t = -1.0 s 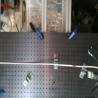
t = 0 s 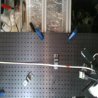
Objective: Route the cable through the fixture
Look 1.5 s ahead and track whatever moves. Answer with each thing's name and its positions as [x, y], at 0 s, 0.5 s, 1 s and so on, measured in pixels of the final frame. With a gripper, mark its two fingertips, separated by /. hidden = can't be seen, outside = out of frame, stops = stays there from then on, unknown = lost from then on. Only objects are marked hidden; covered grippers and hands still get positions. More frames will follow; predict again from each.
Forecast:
white cable with red marker: [47, 65] [47, 64] [45, 64] [44, 65]
robot gripper: [93, 70]/[91, 72] [91, 70]/[90, 72] [87, 70]/[85, 72] [86, 71]/[85, 73]

